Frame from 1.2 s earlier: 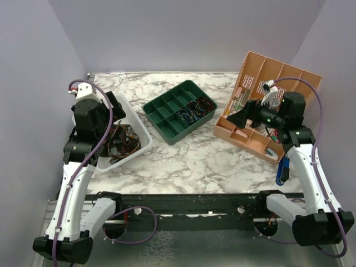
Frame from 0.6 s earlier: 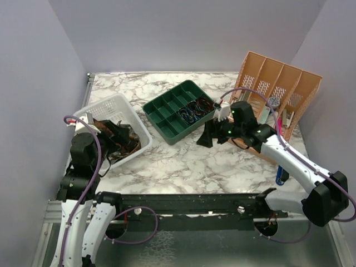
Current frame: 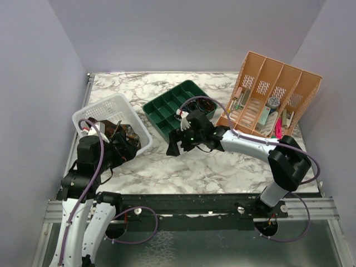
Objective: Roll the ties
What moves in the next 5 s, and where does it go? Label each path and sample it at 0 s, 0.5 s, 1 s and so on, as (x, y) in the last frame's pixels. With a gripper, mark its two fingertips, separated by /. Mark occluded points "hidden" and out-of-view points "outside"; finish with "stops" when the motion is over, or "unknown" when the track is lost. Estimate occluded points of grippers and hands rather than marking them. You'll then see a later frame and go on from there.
green compartment tray: (180, 111) (180, 109) (180, 107) (179, 105) (179, 104) (179, 102) (179, 100) (179, 98) stops
orange desk organizer: (267, 106) (268, 104) (268, 102) (269, 100) (269, 99) (270, 97) (271, 95) (271, 94) (272, 92) (270, 89) (264, 83)
robot's left gripper: (120, 155)/(137, 148) (111, 154)/(129, 146) (111, 155)/(129, 146) (112, 154)/(131, 147) (114, 149)/(132, 141) (115, 149)/(133, 141) (115, 149)/(134, 141) (116, 149)/(134, 142) (114, 146)/(133, 140) (112, 143)/(132, 137) (125, 151)/(142, 147)
robot's right gripper: (167, 153)/(180, 147) (158, 149)/(171, 142) (162, 125)/(177, 122) (176, 125)/(191, 121) (208, 153)/(225, 153) (224, 144)/(241, 148) (221, 121)/(237, 123) (267, 116)/(283, 128) (278, 123)/(292, 137) (270, 109)/(283, 120) (262, 106)/(276, 115)

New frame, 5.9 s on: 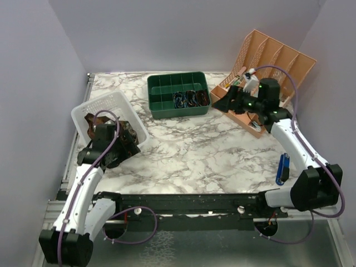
dark brown patterned tie: (111, 136) (111, 124) (112, 112) (112, 107) (112, 107) (112, 107) (107, 100) (103, 92) (103, 76) (107, 63) (117, 64)
white plastic basket: (110, 129) (110, 117) (109, 104) (109, 99) stops
gold and grey patterned tie: (120, 137) (119, 125) (118, 112) (117, 107) (117, 107) (117, 107) (117, 106) (116, 105) (115, 105) stops
robot's left gripper: (122, 159)/(139, 150) (127, 122)/(144, 117) (107, 102)/(124, 96) (91, 99)/(105, 92) (84, 97)/(97, 89) (84, 96)/(94, 89) (88, 94)/(88, 94) (80, 55)/(80, 55) (89, 21)/(89, 21) outside outside
robot's right gripper: (213, 105)/(224, 106) (199, 112)/(211, 112) (202, 116)/(215, 115) (203, 117)/(216, 116) (204, 120)/(218, 119) (204, 123)/(218, 121) (206, 125)/(220, 123) (205, 124)/(219, 122) (204, 120)/(218, 118) (203, 118)/(215, 116) (200, 122)/(210, 111)

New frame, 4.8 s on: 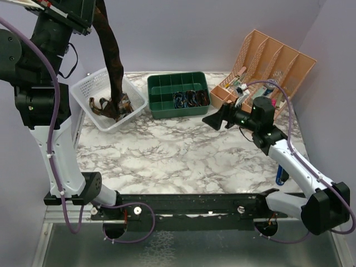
dark brown patterned tie: (113, 60) (121, 69) (141, 109) (144, 107) (155, 106) (213, 94) (213, 117) (192, 146) (187, 160) (187, 167) (184, 167)
robot's left gripper: outside outside outside (117, 6)/(117, 6) (125, 10)/(125, 10) (200, 21)/(200, 21) (208, 76)/(208, 76) (163, 133)/(163, 133) (150, 137)/(155, 139) (149, 143)/(155, 145) (146, 146)/(154, 146)
robot's right gripper: (203, 119)/(214, 114) (165, 143)/(175, 122) (147, 155)/(156, 131) (156, 154)/(156, 150) (167, 135)/(167, 135) (225, 102)/(225, 102) (242, 114)/(242, 114) (213, 141)/(213, 141) (190, 176)/(197, 167) (214, 162)/(226, 162) (217, 163)/(224, 164)

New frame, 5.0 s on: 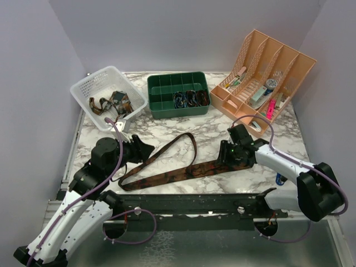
dark brown patterned tie: (184, 167) (184, 167) (184, 167) (193, 164) (202, 161) (206, 159) (207, 159) (207, 158) (205, 154) (202, 151) (203, 155)
robot's left gripper: (146, 146)/(154, 146) (145, 146)/(153, 147) (145, 146)/(153, 147) (145, 146)/(153, 147) (148, 154)/(158, 152) (154, 179)/(168, 177) (155, 178)/(164, 178) (149, 172)/(149, 172) (131, 149)/(131, 149) (130, 149)/(130, 149) (126, 151)/(134, 148)
robot's right gripper: (217, 163)/(224, 164) (216, 163)/(221, 164) (218, 164)/(218, 164) (243, 154)/(243, 154) (259, 149)/(259, 149) (258, 148)/(258, 148) (259, 145)/(259, 145) (262, 147)/(262, 147) (254, 147)/(254, 147) (265, 151)/(265, 151) (277, 152)/(278, 154)

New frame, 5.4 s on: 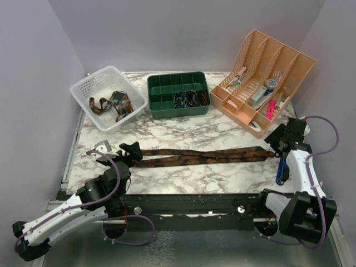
robot's left gripper: (121, 150)/(136, 143) (138, 155)/(154, 148) (143, 158)/(154, 149) (140, 157)/(149, 149) (142, 153)/(145, 151) (137, 150)/(137, 150) (129, 159)/(129, 159) (128, 166)/(128, 165) (127, 167)/(127, 166) (125, 168)/(125, 168) (122, 168)/(128, 156)
robot's right gripper: (267, 140)/(276, 149) (230, 131)/(238, 134) (224, 132)/(231, 135) (224, 133)/(230, 135) (223, 134)/(230, 137) (222, 140)/(229, 143) (222, 142)/(229, 145) (222, 142)/(229, 145) (220, 151)/(227, 152) (229, 150)/(238, 153) (232, 152)/(239, 154)

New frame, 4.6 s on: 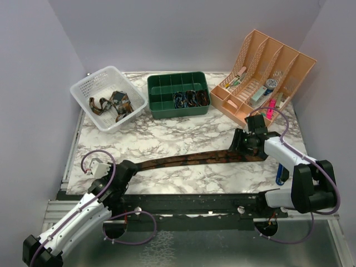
robot's left gripper: (124, 169)/(125, 167) (122, 165)/(129, 152) (119, 159)/(133, 146) (139, 149)/(157, 143) (157, 149)/(175, 149) (159, 150)/(176, 150) (161, 151)/(178, 152) (161, 150)/(178, 151) (158, 149)/(176, 150) (138, 148)/(157, 143) (109, 152)/(123, 138)
robot's right gripper: (229, 150)/(238, 153) (235, 152)/(241, 155) (253, 145)/(259, 149) (252, 138)/(267, 150) (249, 121)/(263, 131) (246, 120)/(259, 129) (245, 151)/(256, 165) (243, 142)/(252, 156) (246, 140)/(258, 152) (218, 132)/(226, 134) (164, 159)/(167, 158)

